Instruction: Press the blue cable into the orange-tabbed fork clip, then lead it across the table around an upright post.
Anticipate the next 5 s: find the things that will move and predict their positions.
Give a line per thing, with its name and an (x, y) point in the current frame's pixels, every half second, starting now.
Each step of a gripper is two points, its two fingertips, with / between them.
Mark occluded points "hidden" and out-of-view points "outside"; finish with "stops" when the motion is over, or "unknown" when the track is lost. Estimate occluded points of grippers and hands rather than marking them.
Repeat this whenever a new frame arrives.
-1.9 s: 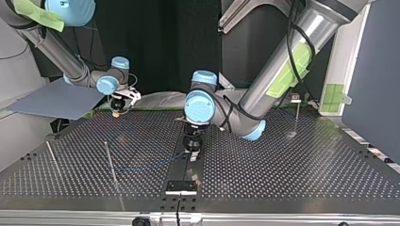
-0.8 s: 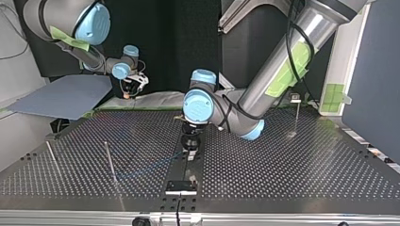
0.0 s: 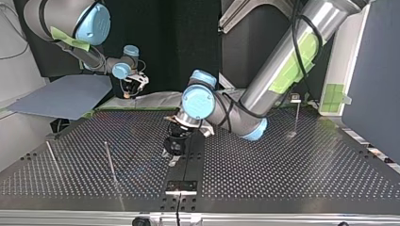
blue cable: (126, 162) (124, 157) (123, 155) (122, 151) (122, 149) (122, 149) (122, 146) stops
right gripper: (164, 157)/(171, 165) (146, 143)/(153, 154) (131, 134)/(138, 147) (129, 128)/(134, 140) (127, 128)/(131, 139) (125, 132)/(127, 143) (121, 129)/(123, 138) (118, 125)/(118, 134) (117, 126)/(117, 135) (123, 128)/(123, 137) (126, 130)/(127, 139)

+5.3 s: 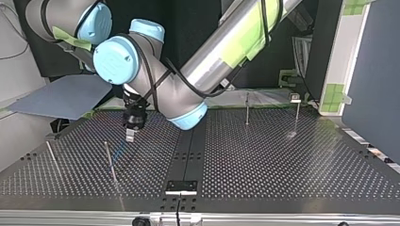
blue cable: (123, 145) (122, 144) (123, 142) (124, 140) (125, 139) (126, 139) (126, 138) (127, 138) (127, 137) (131, 132) (135, 126)
right gripper: (128, 132)/(129, 141) (119, 135)/(119, 145) (110, 135)/(110, 145) (109, 132)/(109, 141) (109, 128)/(112, 138) (110, 127)/(115, 138) (113, 133)/(120, 144) (123, 133)/(131, 143) (132, 134)/(143, 142) (149, 125)/(157, 131) (166, 118)/(172, 122)

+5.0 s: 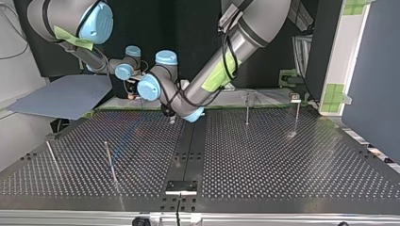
blue cable: (135, 126) (137, 124) (138, 123) (140, 121) (141, 121) (143, 120) (144, 120) (146, 120) (148, 120) stops
right gripper: (166, 118)/(172, 122) (172, 116)/(178, 119) (179, 113)/(184, 116) (184, 111)/(190, 113) (187, 110)/(192, 112) (189, 109)/(194, 111) (193, 107)/(198, 110) (203, 105)/(208, 107) (213, 102)/(218, 104) (215, 100)/(220, 102) (213, 98)/(218, 100)

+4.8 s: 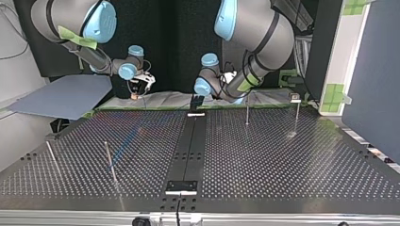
blue cable: (149, 119) (150, 117) (152, 115) (154, 114) (156, 112) (161, 115) (166, 119) (171, 123) (175, 126) stops
right gripper: (214, 100)/(219, 102) (211, 96)/(215, 98) (208, 93)/(212, 94) (210, 91)/(214, 92) (217, 89)/(222, 91) (227, 87)/(233, 89) (238, 87)/(243, 88) (249, 87)/(254, 88) (257, 87)/(262, 89) (260, 89)/(264, 91) (262, 92)/(267, 94)

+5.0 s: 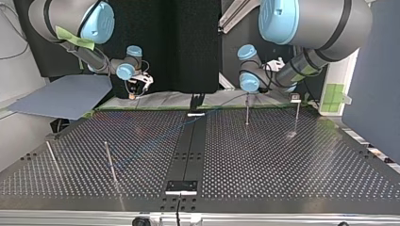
blue cable: (176, 126) (176, 124) (176, 122) (177, 123) (177, 126) (177, 124) (176, 119) stops
right gripper: (262, 92)/(267, 94) (262, 97)/(266, 98) (261, 101)/(265, 103) (262, 104)/(265, 106) (262, 106)/(266, 108) (264, 104)/(267, 106) (260, 100)/(262, 102) (256, 93)/(258, 95) (252, 88)/(255, 90) stops

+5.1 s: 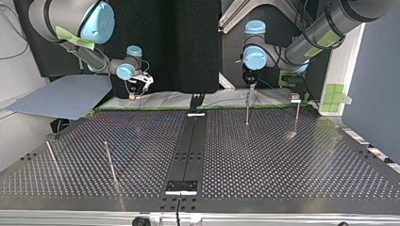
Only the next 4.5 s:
right gripper: (250, 87)/(252, 89) (250, 86)/(253, 88) (247, 80)/(250, 83) (241, 69)/(246, 74) (236, 58)/(243, 62) (228, 49)/(235, 53) (217, 44)/(224, 48) stops

